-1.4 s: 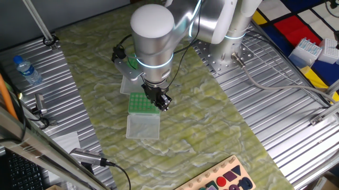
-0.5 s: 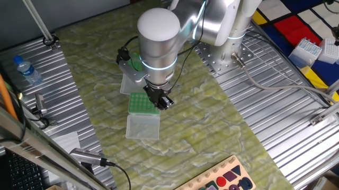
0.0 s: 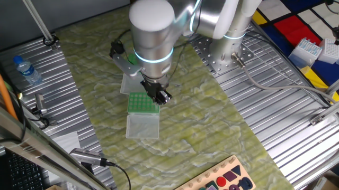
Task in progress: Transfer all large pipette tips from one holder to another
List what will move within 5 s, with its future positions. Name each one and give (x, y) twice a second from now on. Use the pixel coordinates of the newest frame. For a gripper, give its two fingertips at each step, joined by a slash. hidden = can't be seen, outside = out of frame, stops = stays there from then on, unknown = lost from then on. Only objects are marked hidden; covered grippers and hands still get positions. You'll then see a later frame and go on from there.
large clear pipette tip: (156, 107) (154, 97) (152, 88) (148, 73) (142, 55) (141, 52) (142, 52) (142, 52) (143, 52) (144, 54) (146, 57)
gripper: (159, 104)/(157, 102) (157, 92)/(155, 91) (154, 81)/(152, 80) (147, 61)/(145, 60) (140, 43)/(138, 43) (141, 42)/(139, 41) (142, 43)/(139, 42) (142, 42)/(140, 41) (143, 42)/(141, 42) (144, 43)/(141, 42) (147, 46)/(138, 43)

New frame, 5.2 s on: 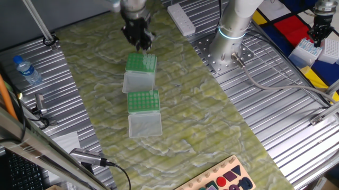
white tip box with clear lid: (305, 54) (305, 54) (305, 53) (306, 52) (305, 51) (305, 50) stops
gripper: (145, 52)/(138, 49) (145, 71)/(141, 68) (153, 85)/(148, 83) (154, 88)/(150, 86) (155, 92)/(151, 89) (158, 95)/(153, 93) (161, 96)/(156, 95) stops

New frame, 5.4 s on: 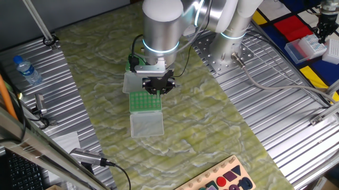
large clear pipette tip: (158, 96) (155, 92) (155, 89) (155, 84) (151, 74) (147, 65) (143, 58) (139, 54) stops
gripper: (160, 96)/(158, 96) (157, 92)/(155, 92) (157, 87)/(154, 87) (157, 80)/(155, 79) (154, 71)/(152, 71) (151, 60)/(149, 60) (141, 49)/(139, 49) (139, 45)/(136, 44) (137, 46)/(135, 46) (139, 46)/(137, 46) (140, 47)/(138, 47)

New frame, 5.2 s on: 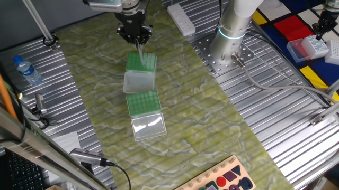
large clear pipette tip: (141, 55) (141, 55) (141, 55) (143, 60) (145, 63) hidden hidden hidden hidden hidden hidden
gripper: (141, 47)/(138, 47) (142, 48)/(140, 48) (142, 49)/(140, 48) (143, 49)/(138, 49) (143, 54)/(138, 54) (145, 66)/(140, 65) (151, 86)/(147, 84) (154, 90)/(150, 88) (154, 92)/(150, 90) stops

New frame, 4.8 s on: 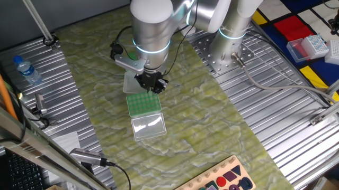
large clear pipette tip: (151, 94) (151, 94) (151, 94) (150, 91) (151, 83) (148, 67) (142, 54) (137, 50) (135, 52) (138, 51) (139, 52)
gripper: (154, 93)/(150, 91) (154, 94)/(150, 92) (153, 93)/(150, 92) (152, 89)/(150, 88) (154, 77)/(152, 76) (149, 57)/(146, 56) (143, 43)/(140, 43) (136, 42)/(134, 41) (136, 43)/(134, 43) (139, 43)/(137, 42) (141, 45)/(138, 44)

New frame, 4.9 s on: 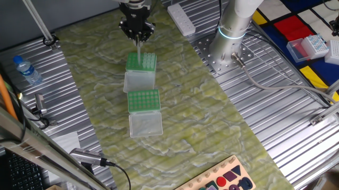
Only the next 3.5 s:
large clear pipette tip: (139, 52) (140, 52) (141, 52) (141, 59) (140, 65) stops
gripper: (140, 45)/(138, 44) (142, 45)/(139, 45) (143, 45)/(141, 45) (143, 46)/(140, 45) (144, 46)/(138, 45) (142, 51)/(141, 50) (148, 63)/(148, 63) (155, 76)/(155, 76)

